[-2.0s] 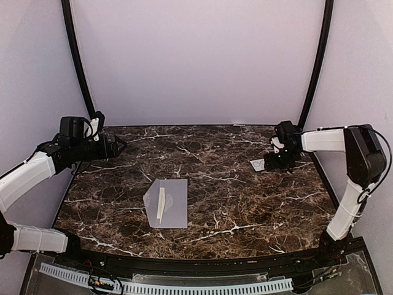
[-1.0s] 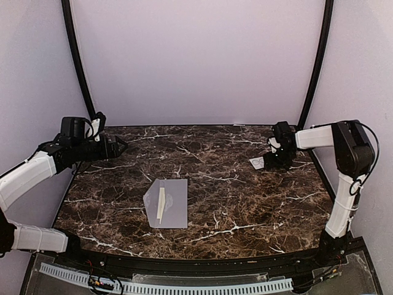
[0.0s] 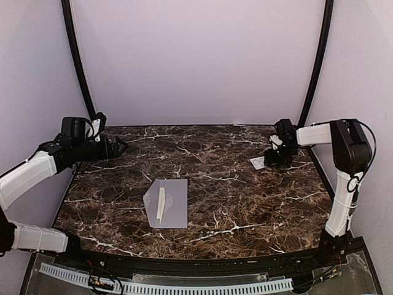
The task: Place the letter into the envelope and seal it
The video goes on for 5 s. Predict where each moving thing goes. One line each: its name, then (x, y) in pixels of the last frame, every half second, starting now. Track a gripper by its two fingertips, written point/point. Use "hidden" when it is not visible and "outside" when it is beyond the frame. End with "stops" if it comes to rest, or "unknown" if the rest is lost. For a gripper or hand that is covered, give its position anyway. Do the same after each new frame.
white sticker sheet: (263, 162) (263, 159) (264, 158) (258, 158) (216, 155) (189, 165) (185, 170) (184, 171) (185, 174) (187, 177) (188, 179)
round copper seal sticker: hidden hidden hidden hidden (219, 144) (198, 152) (193, 156) (192, 158) (193, 161) (195, 164) (196, 166)
robot's left gripper: (111, 149)/(127, 146) (111, 149)/(127, 146) (111, 150)/(128, 147) (112, 150)/(129, 147) (142, 148)/(154, 147) (177, 156)/(184, 155) (184, 157)/(185, 157) (184, 159)/(184, 159) (183, 163)/(183, 163) (186, 167)/(186, 167) (187, 169)/(187, 169)
robot's right gripper: (265, 164)/(279, 162) (267, 163)/(276, 162) (270, 161)/(272, 161) (267, 160)/(268, 160) (229, 153)/(229, 152) (198, 166)/(198, 166) (196, 171)/(196, 171) (195, 172)/(200, 165) (203, 155)/(206, 151) (198, 161)/(200, 159) (198, 162)/(199, 161)

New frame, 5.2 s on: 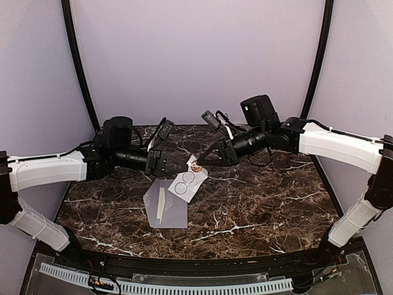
robot's right gripper: (198, 163)/(199, 161) (197, 165)/(198, 165) (197, 165)/(198, 165) (199, 163)/(200, 161) (201, 165)/(204, 162) (200, 165)/(202, 163) (200, 164)/(201, 164) (199, 164)/(200, 163) (198, 166)/(199, 165) (199, 166)/(199, 166) (196, 169)/(196, 169)

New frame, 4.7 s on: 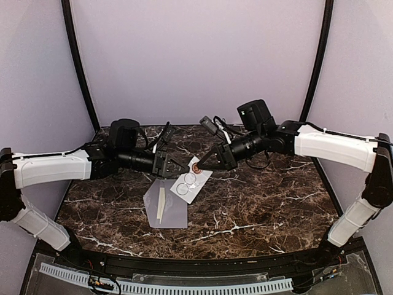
white sticker sheet: (191, 180) (191, 182) (191, 183) (180, 182) (137, 173) (120, 185) (110, 195) stops
round copper seal sticker: (196, 168) (195, 170) (193, 171) (191, 172) (194, 167) (194, 164) (195, 162) (197, 163) (194, 167) (190, 171) (189, 174)
robot's left gripper: (188, 170)/(188, 170) (189, 172)/(189, 172) (189, 173)/(189, 173) (187, 172)/(187, 172) (128, 163)/(128, 163) (109, 178)/(111, 177) (93, 181)/(108, 168) (106, 177)/(116, 171) (130, 191)/(135, 187) (138, 200)/(142, 197) (144, 197)/(146, 196)
robot's right gripper: (198, 167)/(198, 166) (196, 169)/(196, 169) (195, 171)/(195, 171) (194, 169)/(194, 169) (197, 165)/(197, 165) (198, 164)/(198, 164) (199, 158)/(200, 158) (202, 160)/(202, 160) (198, 162)/(198, 162) (195, 168)/(195, 168) (193, 174)/(193, 174)

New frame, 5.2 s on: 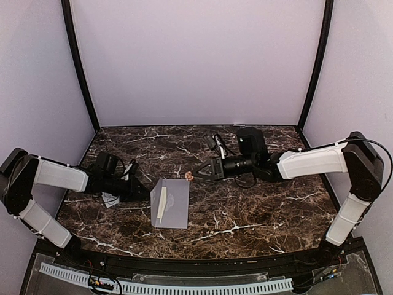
grey envelope: (170, 203) (175, 204) (185, 205) (189, 205) (193, 205) (195, 205) (197, 205) (199, 205) stops
cream folded letter: (162, 203) (164, 203) (174, 205) hidden hidden hidden hidden hidden hidden hidden hidden
round copper seal sticker: (189, 176) (189, 181) (188, 184) (189, 186) (190, 187) (191, 187) (193, 186) (195, 186) (198, 191) (199, 199) (200, 201)
robot's left gripper: (149, 195)/(151, 194) (162, 195)/(162, 195) (169, 200)/(169, 200) (175, 198)/(175, 198) (181, 198)/(181, 198) (182, 201)/(182, 201) (188, 194)/(188, 194) (191, 201)/(191, 201) stops
robot's right gripper: (193, 174)/(193, 174) (192, 179)/(192, 179) (191, 182)/(192, 182) (192, 185)/(192, 185) (193, 184)/(193, 184) (195, 186)/(195, 186) (196, 182)/(196, 182) (198, 183)/(198, 183) (201, 186)/(201, 186) (202, 198)/(202, 198) (202, 199)/(202, 199)

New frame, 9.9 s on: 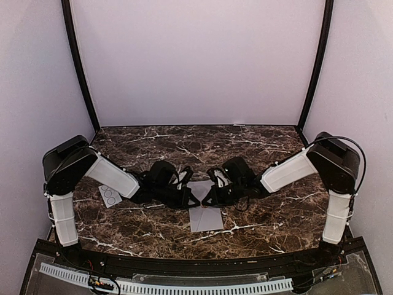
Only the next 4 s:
robot's left gripper: (199, 204)/(199, 204) (199, 204)/(199, 204) (201, 202)/(201, 202) (203, 206)/(203, 206) (203, 205)/(203, 205) (203, 205)/(203, 205) (203, 205)/(203, 205) (187, 165)/(200, 166) (113, 159)/(128, 153)
robot's right gripper: (203, 203)/(203, 203) (204, 202)/(204, 202) (205, 202)/(206, 202) (205, 202)/(206, 202) (210, 202)/(210, 202) (210, 203)/(210, 203) (207, 207)/(207, 207) (208, 172)/(221, 173) (259, 157)/(277, 162)

